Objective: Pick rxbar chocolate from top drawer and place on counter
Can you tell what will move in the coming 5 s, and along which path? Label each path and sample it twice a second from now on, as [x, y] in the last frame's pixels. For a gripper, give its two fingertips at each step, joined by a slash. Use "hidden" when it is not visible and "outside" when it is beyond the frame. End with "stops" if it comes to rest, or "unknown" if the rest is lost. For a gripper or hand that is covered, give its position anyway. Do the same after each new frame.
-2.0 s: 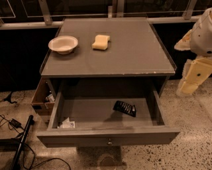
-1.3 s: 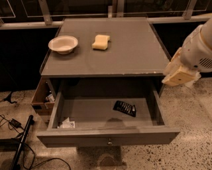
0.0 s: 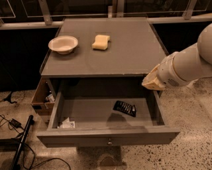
robot gripper with yellow fingers: [142, 84]/[143, 81] [141, 94]/[142, 91] [139, 103]/[140, 100] [137, 105]/[138, 102] [135, 106]/[136, 104] [132, 109]/[134, 105] [127, 114]/[134, 102] [123, 119]/[134, 99] [121, 119]/[132, 99] [118, 120]/[130, 99] [117, 119]/[129, 99]

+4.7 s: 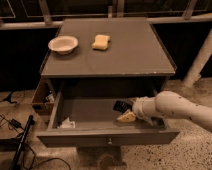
black rxbar chocolate bar: [125, 109] [125, 109] [125, 109] [125, 109] [126, 109] [127, 110] [128, 109] [128, 106] [129, 103] [128, 99] [125, 88]
robot gripper with yellow fingers: [117, 120]/[130, 99] [117, 119]/[129, 99] [117, 117]/[128, 100] [118, 115]/[127, 100] [120, 114]/[128, 102] [123, 113]/[128, 105] [124, 111]/[127, 104] [123, 109]/[126, 100] [123, 107]/[125, 96] [122, 103]/[124, 92] [120, 92]/[121, 80]

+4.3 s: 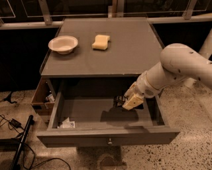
black rxbar chocolate bar: [129, 103] [126, 92] [123, 77] [115, 62] [112, 56] [113, 55] [113, 54] [113, 54] [114, 55] [115, 56] [115, 57]
robot gripper with yellow fingers: [123, 107]/[125, 96] [121, 96]/[122, 84] [117, 82]/[119, 68] [110, 67]/[111, 54] [108, 61]/[109, 49] [108, 60]/[109, 49] [108, 59]/[110, 48] [109, 58]/[111, 48] [109, 59]/[111, 49] [110, 60]/[112, 50] [111, 62]/[114, 46]

